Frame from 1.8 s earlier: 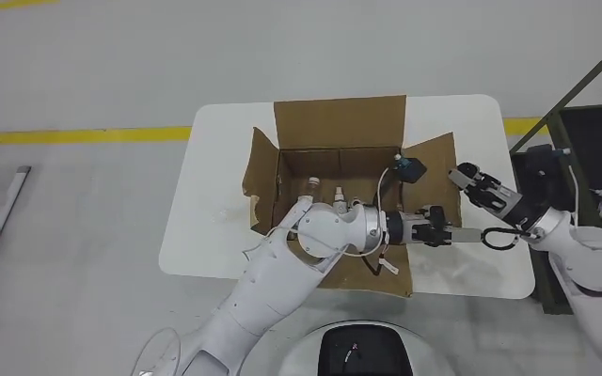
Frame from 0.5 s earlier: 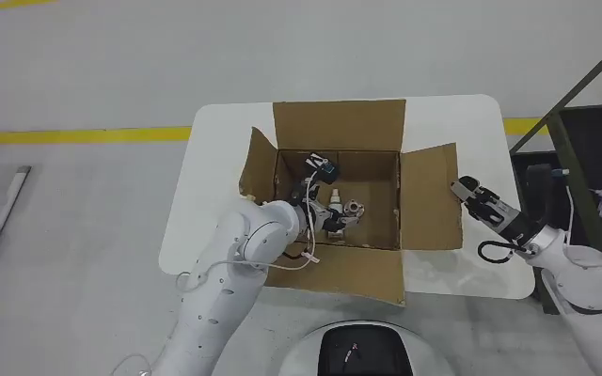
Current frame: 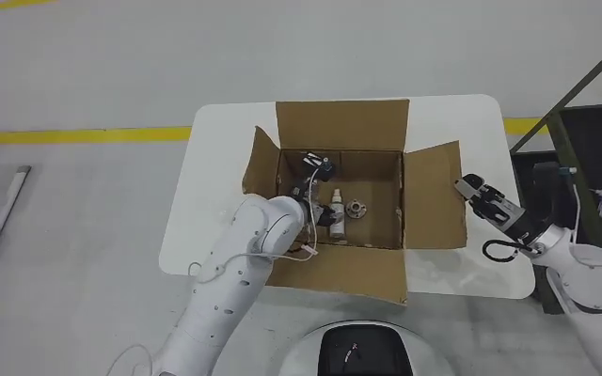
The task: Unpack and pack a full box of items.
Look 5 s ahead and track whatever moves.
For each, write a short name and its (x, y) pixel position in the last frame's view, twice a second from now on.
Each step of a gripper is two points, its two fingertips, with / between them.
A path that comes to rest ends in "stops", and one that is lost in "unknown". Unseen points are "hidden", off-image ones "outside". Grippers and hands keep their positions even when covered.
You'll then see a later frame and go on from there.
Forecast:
open cardboard box: (341, 199) (341, 199) (341, 199) (341, 199) (340, 200) (339, 200) (339, 200) (344, 197) (350, 195) stops
clear plastic water bottle: (310, 210) (310, 210) (310, 210) (310, 210) (311, 207) (312, 204) (313, 200) (310, 189) (308, 178) (300, 172) (285, 171)
round metal flange: (356, 209) (356, 209) (356, 209) (356, 209) (355, 209) (354, 209) (354, 209) (360, 207) (365, 205) stops
robot's left gripper: (298, 191)/(345, 220) (289, 190)/(336, 218) (288, 192)/(335, 218) (285, 196)/(330, 221) (283, 199)/(326, 223) (295, 205)/(315, 215) (305, 193)/(328, 201) (299, 174)/(324, 181) (298, 169)/(323, 175) (298, 169)/(323, 175) (272, 169)/(298, 171)
robot's right gripper: (455, 182)/(455, 181) (471, 186)/(489, 168) (490, 197)/(516, 171) (492, 186)/(495, 183) (490, 185)/(495, 181) (489, 181)/(496, 174) (452, 203)/(457, 182) (435, 198)/(440, 190) (455, 178)/(455, 178) (467, 174)/(481, 160) (485, 180)/(511, 152)

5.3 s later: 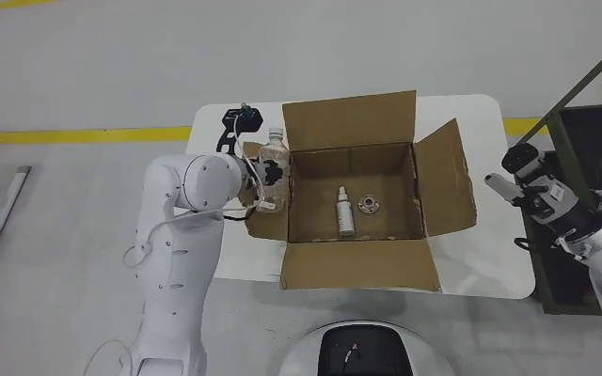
clear plastic water bottle: (273, 171) (219, 155) (209, 197) (215, 211) (221, 221) (228, 227) (237, 229) (240, 230) (237, 230) (234, 231) (230, 231)
robot's left gripper: (263, 169)/(289, 170) (213, 146)/(240, 144) (197, 206)/(222, 204) (198, 207)/(223, 205) (211, 218)/(234, 221) (217, 225)/(240, 227) (203, 221)/(252, 227) stops
robot's right gripper: (487, 180)/(513, 150) (478, 191)/(507, 143) (459, 199)/(486, 148) (459, 201)/(486, 153) (462, 184)/(474, 164) (457, 190)/(470, 168) (447, 191)/(460, 166) (368, 197)/(369, 197) (362, 198)/(363, 198) (359, 185)/(359, 184) (355, 175)/(355, 175)

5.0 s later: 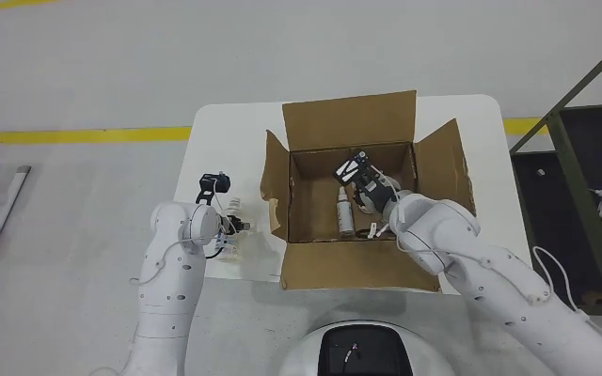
small white spray bottle: (345, 212) (345, 212) (345, 212) (345, 212) (345, 212) (345, 212) (345, 212) (345, 212) (343, 209) (342, 191) (362, 159)
robot's right gripper: (355, 175)/(355, 175) (354, 180)/(354, 180) (360, 186)/(362, 186) (329, 199)/(370, 187) (327, 205)/(357, 194) (321, 212)/(369, 196) (320, 219)/(367, 201) (322, 221)/(368, 203) (339, 214)/(350, 209) (332, 193)/(343, 191) (362, 152)/(374, 151)

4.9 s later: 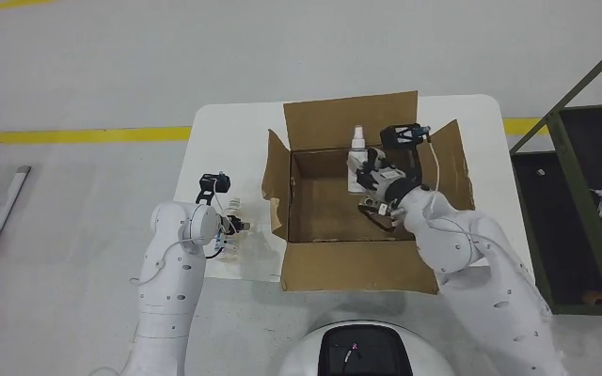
small white spray bottle: (357, 162) (381, 150) (495, 112) (521, 203) (498, 222) (476, 241) (465, 248) stops
robot's right gripper: (351, 159)/(362, 158) (374, 149)/(386, 147) (487, 108)/(505, 106) (512, 200)/(529, 198) (480, 244)/(494, 241) (467, 241)/(482, 238) (454, 242)/(499, 231) (531, 141)/(561, 138) (412, 138)/(412, 137) (379, 178)/(379, 178) (376, 188)/(376, 188)

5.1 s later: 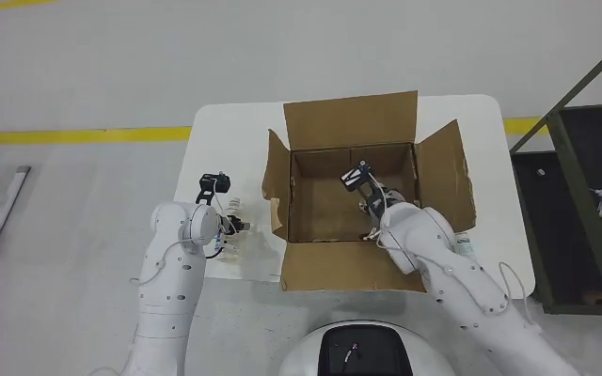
round metal flange: (369, 204) hidden hidden hidden hidden (383, 156) (382, 159) (434, 154) (520, 142) (521, 183) (500, 237)
robot's right gripper: (374, 193)/(375, 193) (359, 201)/(379, 188) (359, 207)/(378, 194) (358, 209)/(375, 197) (361, 203)/(371, 196) (366, 161)/(376, 157) (378, 156)/(389, 152) (397, 124)/(409, 120) (526, 114)/(543, 114) (518, 218)/(532, 219) (495, 241)/(506, 241)

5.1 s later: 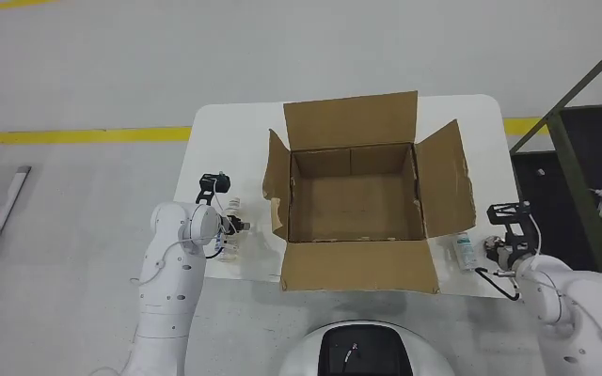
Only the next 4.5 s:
clear plastic water bottle: (229, 231) (229, 231) (229, 231) (229, 231) (228, 231) (225, 231) (224, 230) (221, 224) (204, 194) (187, 163)
robot's left gripper: (203, 221)/(251, 227) (203, 221)/(251, 227) (203, 221)/(251, 227) (203, 221)/(251, 227) (203, 221)/(251, 227) (199, 221)/(247, 230) (187, 223)/(234, 232) (194, 223)/(240, 233) (209, 230)/(236, 235) (178, 190)/(208, 189)
robot's right gripper: (493, 244)/(504, 244) (485, 248)/(505, 247) (496, 210)/(511, 210) (506, 169)/(506, 169) (522, 151)/(523, 151) stops

